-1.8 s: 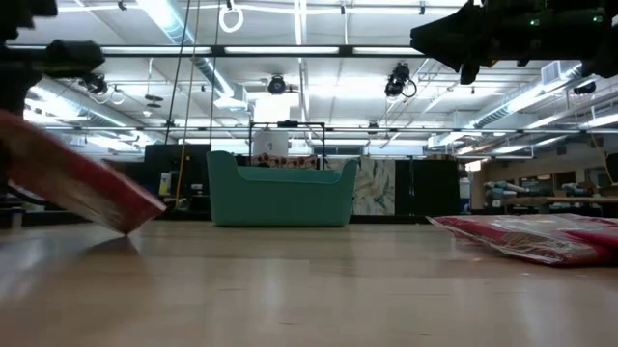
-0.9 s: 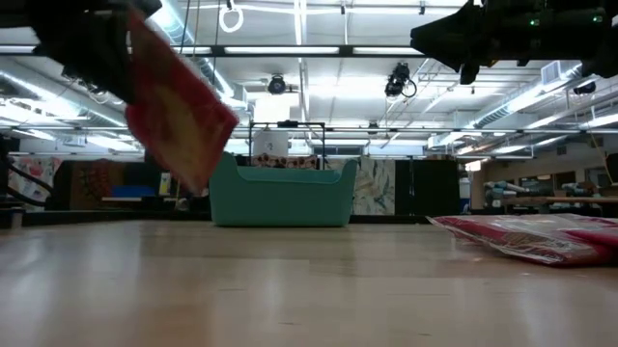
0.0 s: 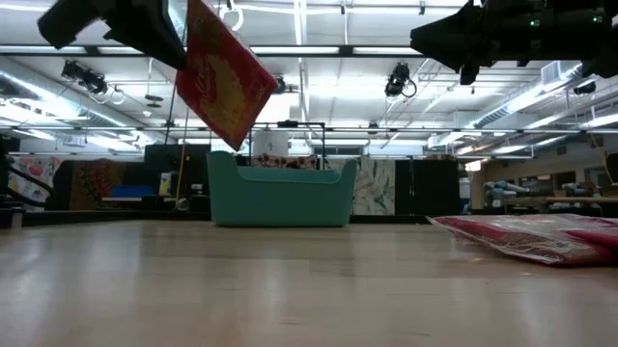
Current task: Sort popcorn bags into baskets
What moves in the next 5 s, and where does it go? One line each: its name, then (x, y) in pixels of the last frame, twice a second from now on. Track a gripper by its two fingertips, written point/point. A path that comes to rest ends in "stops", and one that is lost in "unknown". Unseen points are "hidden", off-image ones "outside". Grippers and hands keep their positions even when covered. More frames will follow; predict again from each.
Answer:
red popcorn bag: (222, 76) (241, 98) (254, 120) (266, 141) (278, 162) (285, 186) (287, 191) stops
robot's left gripper: (188, 69)/(188, 69) (212, 84)/(212, 84) (264, 93)/(264, 93) (272, 118)/(272, 118) (248, 151)/(248, 152) (279, 141)/(281, 139) (263, 120)/(263, 118) (248, 94)/(248, 90) (241, 73)/(240, 70) (212, 65)/(210, 61) (180, 71)/(173, 65)
robot's right gripper: (410, 33)/(410, 43) (410, 33)/(410, 43) (410, 33)/(410, 43) (411, 33)/(410, 42) (409, 35)/(409, 44) (410, 40)/(408, 49) (392, 84)/(390, 92) (390, 140)/(385, 144) (446, 164)/(434, 173) (487, 209)/(462, 222) (485, 235)/(477, 236)

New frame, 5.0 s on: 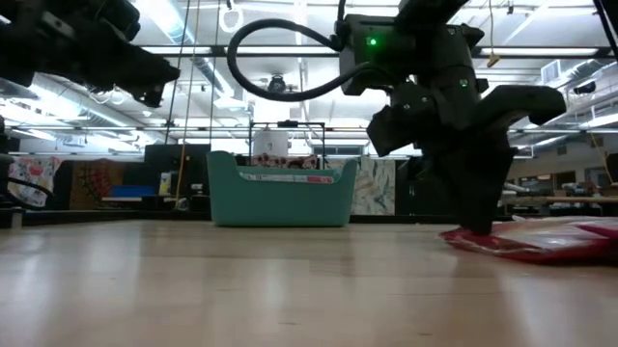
red popcorn bag: (543, 241) (523, 237) (494, 232) (494, 232) (494, 232) (502, 233) (507, 233) (465, 215) (361, 171) (301, 150) (296, 167)
red popcorn bag: (611, 233) (610, 244) (606, 252) stops
robot's left gripper: (180, 71)/(173, 65) (166, 67)/(156, 60) (186, 102)/(183, 97) (183, 109)/(180, 104) (184, 108)/(181, 104) (183, 110)/(180, 106) (182, 111)/(180, 107) stops
robot's right gripper: (485, 235)/(477, 236) (438, 216)/(438, 216) (355, 145)/(355, 145) (394, 166)/(389, 167) (397, 194)/(393, 203) (420, 220)/(413, 230) (423, 230)/(422, 231) (408, 207)/(408, 207) (325, 132)/(325, 132) (273, 95)/(273, 95) (276, 103)/(276, 103)

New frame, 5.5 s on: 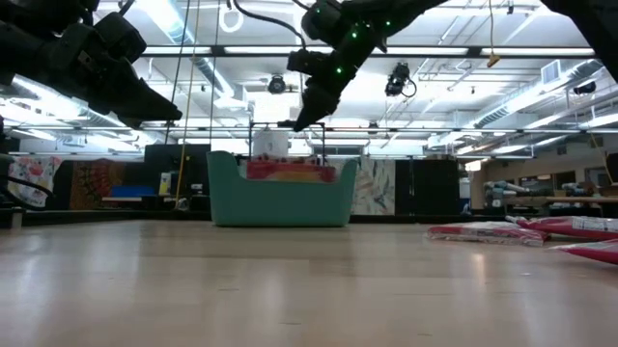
red popcorn bag: (581, 227) (581, 227) (581, 227) (581, 227) (581, 227) (581, 228) (581, 230) (571, 224) (511, 190) (429, 151) (347, 112)
red popcorn bag: (487, 233) (487, 233) (487, 233) (487, 233) (487, 233) (487, 233) (486, 233) (475, 233) (438, 232) stops
robot's left gripper: (181, 115)/(178, 111) (181, 115)/(178, 111) (179, 119)/(176, 115) (179, 120)/(176, 117) (186, 104)/(182, 101) (186, 104)/(182, 101) (186, 104)/(182, 101) (186, 104)/(182, 101) (186, 103)/(182, 100) stops
robot's right gripper: (293, 129)/(294, 126) (319, 134)/(317, 132) (427, 170)/(426, 171) (525, 201)/(516, 190) (569, 209)/(571, 193) (568, 235)/(569, 213) (570, 246)/(571, 227) (553, 241)/(553, 239) (451, 166)/(451, 166) (374, 129)/(374, 129) (327, 102)/(327, 102)

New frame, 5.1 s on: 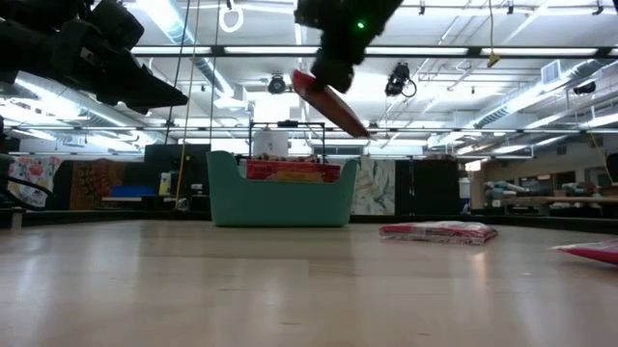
red popcorn bag: (330, 104) (298, 129) hidden hidden hidden hidden hidden hidden hidden hidden hidden
red popcorn bag: (438, 232) (438, 232) (438, 232) (438, 232) (438, 232) (438, 232) (438, 232) (438, 232) (434, 231) (428, 230) (423, 229)
robot's right gripper: (315, 90)/(315, 89) (286, 110)/(286, 110) (283, 137)/(287, 131) (289, 132)/(290, 128) (388, 169)/(383, 167) (438, 168)/(429, 166) (453, 165)/(444, 163) (464, 205)/(454, 200) (505, 219)/(488, 207) (492, 239)/(474, 225) (469, 240)/(465, 237)

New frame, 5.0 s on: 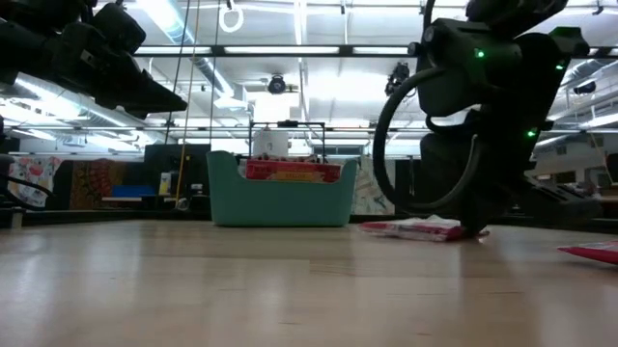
red popcorn bag: (423, 229) (394, 208) (381, 233) (381, 233) (381, 233) (381, 233) (376, 225) (361, 204) (347, 184) (323, 155) (286, 114)
robot's right gripper: (469, 240)/(465, 237) (429, 192)/(429, 192) (373, 110)/(373, 110) (364, 164)/(361, 160) (351, 177)/(345, 176) (345, 171)/(340, 170) (391, 217)/(379, 214) (394, 230)/(393, 230) (369, 202)/(369, 202) (334, 144)/(334, 144) (293, 103)/(293, 103)

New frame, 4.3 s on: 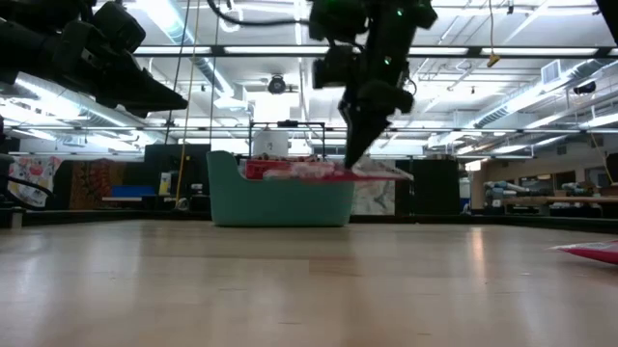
red popcorn bag: (338, 172) (301, 131) (279, 124) (281, 168) (281, 177) stops
red popcorn bag: (606, 252) (606, 252) (606, 252) (606, 252) (606, 252) (606, 252) (606, 252) (571, 247) (435, 234) (403, 231) (401, 231)
robot's right gripper: (349, 167)/(349, 167) (311, 112)/(311, 112) (283, 101)/(283, 101) (291, 129)/(293, 129) (282, 116)/(284, 120) (366, 112)/(361, 126) outside outside (366, 188)/(367, 185) (384, 190)/(376, 187) (439, 230)/(412, 210)

